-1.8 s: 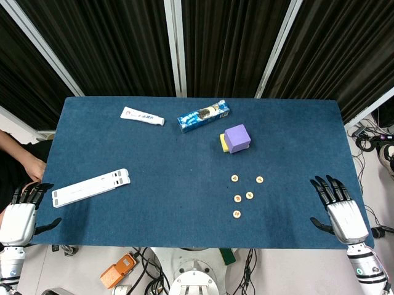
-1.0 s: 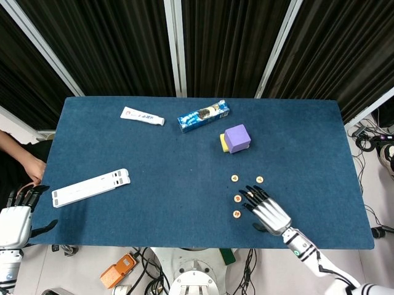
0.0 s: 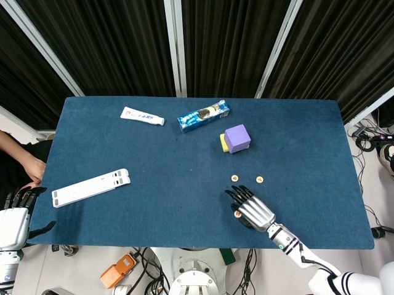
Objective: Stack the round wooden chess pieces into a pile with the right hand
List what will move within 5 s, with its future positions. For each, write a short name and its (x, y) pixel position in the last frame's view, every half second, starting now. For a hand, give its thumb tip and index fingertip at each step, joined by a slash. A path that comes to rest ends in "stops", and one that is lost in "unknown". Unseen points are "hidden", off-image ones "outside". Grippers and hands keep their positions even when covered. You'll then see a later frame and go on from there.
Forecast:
round wooden chess piece: (238, 214) (241, 199) stops
round wooden chess piece: hidden hidden hidden hidden (249, 195) (249, 195) (248, 194) (240, 197) stops
right robot hand: (238, 218)/(233, 209) (241, 202)/(238, 194) (239, 202)/(236, 194) (239, 202)/(235, 194) (248, 199)/(241, 186) (251, 199)/(246, 189) (250, 198)/(246, 189) (243, 201)/(238, 192) (241, 202)/(237, 192) (243, 196)/(236, 184) (240, 187)/(234, 176)

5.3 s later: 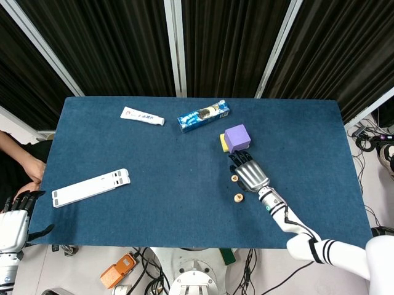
round wooden chess piece: (235, 178) (235, 178) (236, 181) (239, 187) (240, 195) stops
round wooden chess piece: hidden hidden hidden hidden (260, 179) (260, 179) (260, 179) (260, 179) (258, 179) (256, 179) (247, 190)
right robot hand: (238, 182)/(232, 172) (237, 182)/(233, 174) (238, 185)/(234, 176) (241, 191)/(236, 182) (242, 199)/(237, 191) (243, 201)/(237, 192) (257, 192)/(250, 180) (266, 184)/(260, 172) (263, 183)/(258, 172) (259, 183)/(255, 174) (249, 195)/(244, 185)

